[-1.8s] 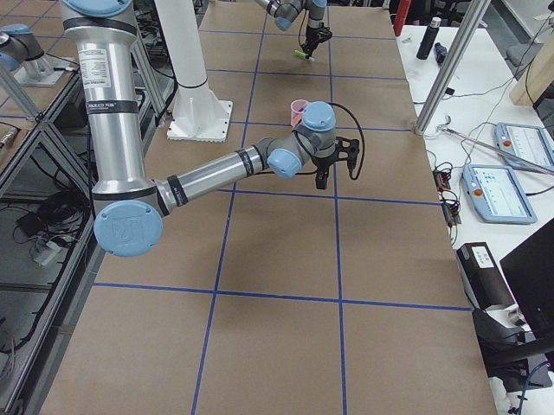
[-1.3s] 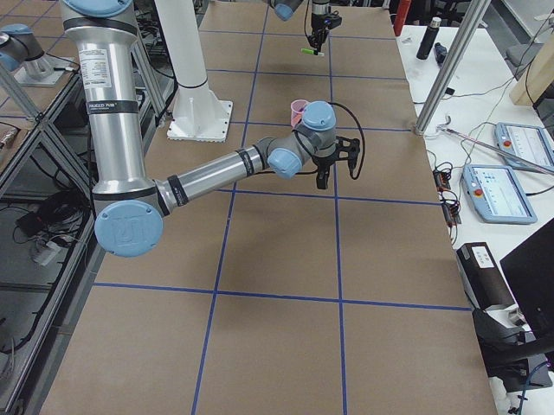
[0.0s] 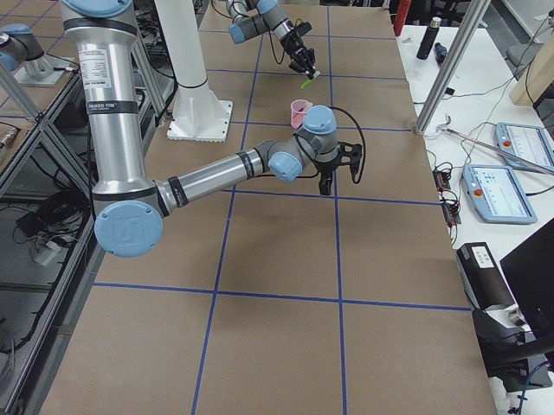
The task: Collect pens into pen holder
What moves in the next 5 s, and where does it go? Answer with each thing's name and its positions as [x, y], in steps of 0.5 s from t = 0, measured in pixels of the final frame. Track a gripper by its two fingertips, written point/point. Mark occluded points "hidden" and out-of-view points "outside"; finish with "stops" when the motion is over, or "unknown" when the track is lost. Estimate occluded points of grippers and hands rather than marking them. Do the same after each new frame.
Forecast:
green pen: [310, 80] [306, 87] [304, 93] [303, 98] [304, 106] stops
robot's left gripper: [315, 78]/[313, 80] [310, 85]/[308, 87] [307, 91]/[304, 93] [307, 95]/[304, 97] [310, 87]/[300, 95] [311, 68]/[300, 77] [314, 42]/[306, 49] [318, 12]/[312, 19] outside/[316, 7] outside/[316, 3] outside/[311, 4]
robot's right gripper: [333, 170]/[328, 193] [333, 172]/[329, 195] [333, 174]/[329, 196] [333, 174]/[329, 196] [333, 173]/[329, 195] [335, 178]/[330, 201] [332, 188]/[327, 211] [323, 216]/[321, 240] [320, 250]/[317, 278] [311, 262]/[312, 292] [317, 253]/[320, 282]

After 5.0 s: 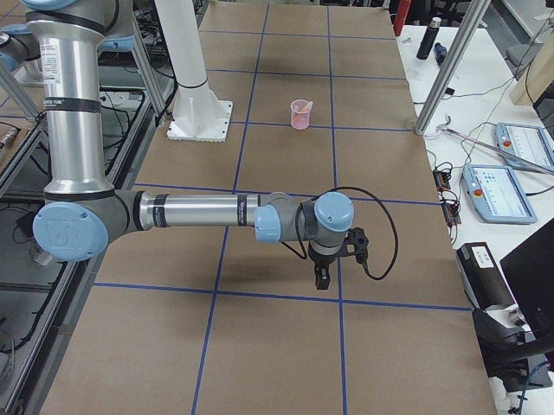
robot's left gripper: outside/[311, 3] outside/[311, 4] outside/[311, 3] outside outside outside outside stops
robot's right gripper: [316, 254]/[319, 283] [325, 243]/[328, 272] [323, 237]/[326, 266] [320, 244]/[322, 273] [317, 243]/[318, 272] [303, 248]/[302, 277] [303, 250]/[303, 280] [304, 250]/[303, 280] [304, 249]/[304, 278] stops

